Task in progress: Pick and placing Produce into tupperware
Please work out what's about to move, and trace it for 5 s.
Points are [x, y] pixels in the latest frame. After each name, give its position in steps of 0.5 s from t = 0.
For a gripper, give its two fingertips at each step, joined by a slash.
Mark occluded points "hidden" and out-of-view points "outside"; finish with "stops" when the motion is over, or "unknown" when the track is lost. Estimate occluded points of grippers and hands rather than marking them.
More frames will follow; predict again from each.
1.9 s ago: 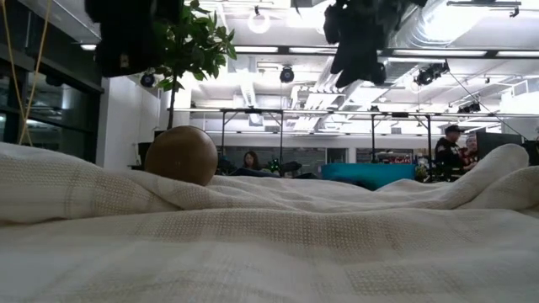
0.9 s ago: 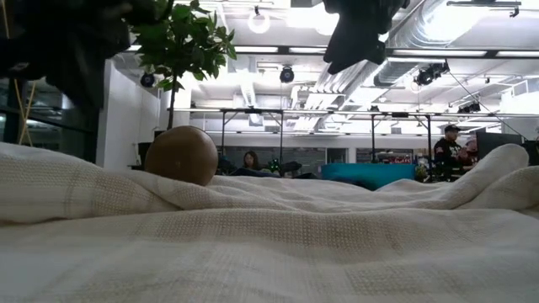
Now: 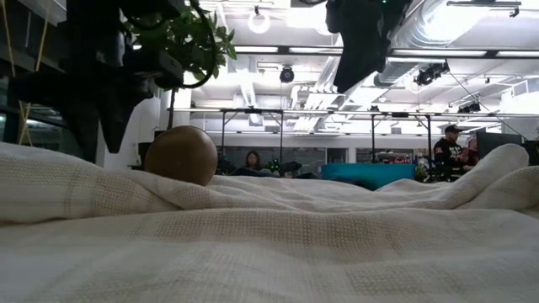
robot's left gripper: [97, 135]/[117, 131] [120, 143]/[136, 141] [112, 154]/[126, 153] [106, 163]/[120, 162] [106, 165]/[119, 165] [104, 173]/[118, 173] [103, 179]/[118, 180] [105, 179]/[119, 179] [105, 179]/[119, 179] [117, 179]/[119, 179] [151, 176]/[151, 176]

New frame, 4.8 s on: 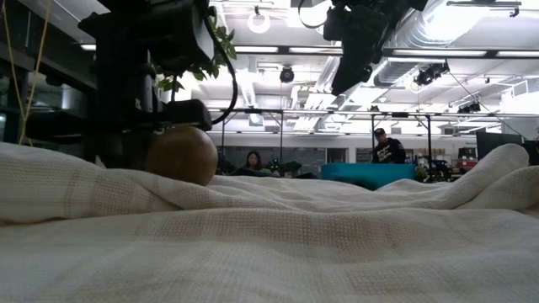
small yellow produce piece: hidden [221, 169] [274, 115] [323, 35] [327, 2] hidden hidden hidden [316, 3] [334, 73] [351, 123]
robot's left gripper: [130, 178]/[132, 178] [182, 169]/[182, 168] [282, 110]/[282, 109] [324, 16]/[325, 15] outside outside outside outside outside outside outside
robot's right gripper: [335, 88]/[334, 95] [335, 68]/[336, 75] [347, 48]/[348, 57] [352, 28]/[353, 41] outside outside outside outside outside [327, 73]/[327, 73] [346, 125]/[346, 125]

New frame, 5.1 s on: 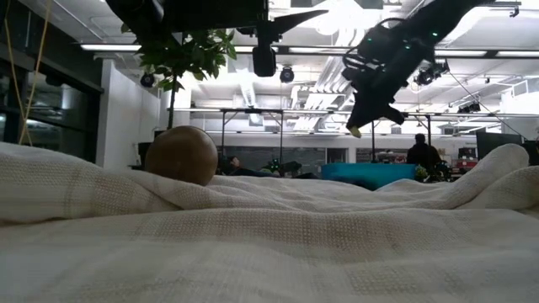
small yellow produce piece: [355, 131] [360, 141] [366, 151] [372, 161] hidden hidden hidden hidden hidden hidden hidden
robot's left gripper: outside outside outside [331, 1]/outside outside outside outside outside outside outside [185, 21]/outside
robot's right gripper: [348, 129]/[348, 129] [353, 142]/[353, 142] [365, 160]/[365, 160] [364, 159]/[366, 160] [358, 157]/[364, 159] [340, 111]/[344, 117] [333, 43]/[332, 55] [335, 14]/[333, 29] outside/[321, 1] outside outside

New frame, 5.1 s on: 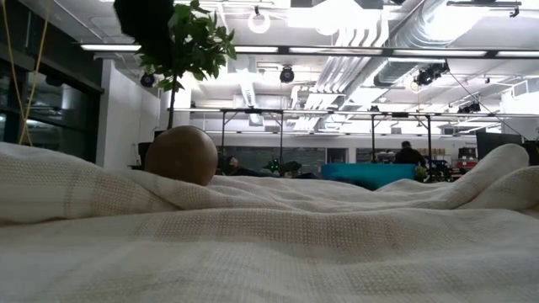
robot's left gripper: [178, 38]/outside [190, 51]/outside [206, 42]/outside [202, 86]/[185, 34] [203, 119]/[184, 82] [201, 138]/[179, 106] [208, 141]/[190, 112] [210, 150]/[186, 130] [207, 150]/[187, 133] stops

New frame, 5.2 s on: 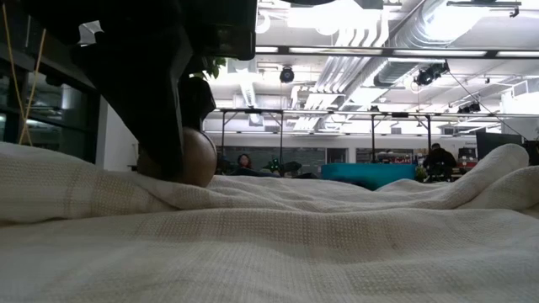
brown round fruit: [178, 159] [178, 159] [178, 159] [210, 124] [242, 90] [291, 17] hidden hidden hidden hidden hidden
robot's left gripper: [204, 149]/[186, 131] [204, 149]/[188, 131] [204, 149]/[188, 131] [205, 149]/[191, 130] [257, 96]/[257, 64] [297, 16]/outside outside outside outside outside outside
robot's right gripper: outside outside outside outside outside outside/[388, 6] outside/[380, 15] [396, 5]/[386, 34] outside/[376, 8] outside outside

